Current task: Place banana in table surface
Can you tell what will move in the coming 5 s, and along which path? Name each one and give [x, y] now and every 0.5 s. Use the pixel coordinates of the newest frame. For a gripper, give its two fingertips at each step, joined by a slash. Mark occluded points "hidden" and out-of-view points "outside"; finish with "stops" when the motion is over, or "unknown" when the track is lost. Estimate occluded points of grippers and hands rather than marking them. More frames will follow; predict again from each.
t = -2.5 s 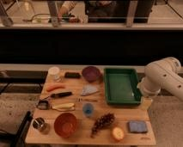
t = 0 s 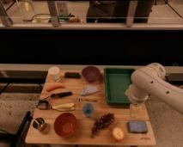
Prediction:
robot's right gripper: [132, 116]/[125, 94] [126, 117]/[120, 95] [120, 119]/[113, 97] [112, 119]/[106, 97] [106, 120]/[101, 98] [103, 121]/[97, 98] [87, 124]/[80, 101] [68, 124]/[59, 102] [59, 118]/[50, 98] [57, 116]/[48, 97] [50, 117]/[40, 99]

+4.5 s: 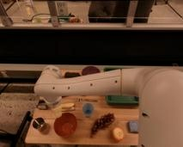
robot's right gripper: [57, 116]/[48, 97] [50, 117]/[40, 99] [49, 114]/[39, 96] [48, 112]/[39, 95] [50, 111]/[42, 94] [52, 108]/[44, 91] [62, 104]/[56, 87] [66, 105]/[60, 88] [67, 105]/[61, 88] [68, 107]/[62, 90] [65, 107]/[59, 90]

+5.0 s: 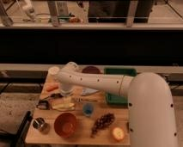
peeled yellow banana: [63, 107] [63, 107] [63, 107] [63, 107] [63, 107] [63, 107] [62, 107] [61, 104] [59, 102] [57, 100] [57, 100]
robot's right gripper: [65, 107]/[59, 90] [65, 108]/[58, 92] [66, 110]/[59, 95] [65, 110]/[59, 98] [65, 110]/[59, 99] [63, 107]/[61, 102] [62, 104]/[62, 103] [60, 101]/[59, 100] [57, 99]/[56, 97] [57, 97]/[56, 96] [57, 97]/[56, 95]

